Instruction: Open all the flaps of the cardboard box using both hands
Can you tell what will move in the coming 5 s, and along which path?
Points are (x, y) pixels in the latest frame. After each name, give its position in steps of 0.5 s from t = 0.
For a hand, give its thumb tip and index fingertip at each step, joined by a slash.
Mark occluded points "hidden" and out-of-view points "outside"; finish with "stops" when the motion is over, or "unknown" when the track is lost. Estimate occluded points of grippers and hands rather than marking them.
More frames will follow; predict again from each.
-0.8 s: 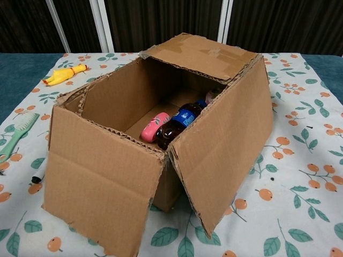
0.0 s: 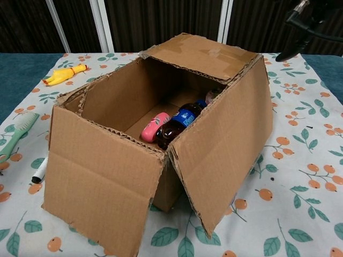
brown cardboard box: (159, 136) (159, 136) (159, 136) (159, 136) (159, 136) (159, 136) (160, 135) (163, 134) (163, 131) (164, 128) (165, 127)
five-fingered robot hand: (277, 59)/(265, 1) (242, 77)/(219, 10) (203, 72)/(182, 4) (198, 80)/(179, 10) (198, 89)/(177, 19) (201, 90)/(179, 23) (205, 84)/(181, 17) (207, 61)/(188, 1) (214, 33)/(198, 0) (221, 10)/(206, 0) outside

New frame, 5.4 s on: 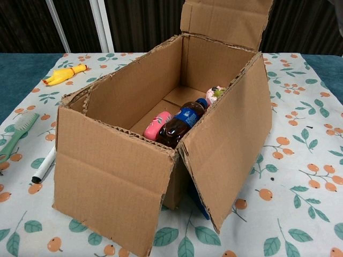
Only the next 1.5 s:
brown cardboard box: (165, 127) (163, 132) stops
five-fingered robot hand: outside (248, 22)/(236, 0) (263, 19)/(252, 0) outside

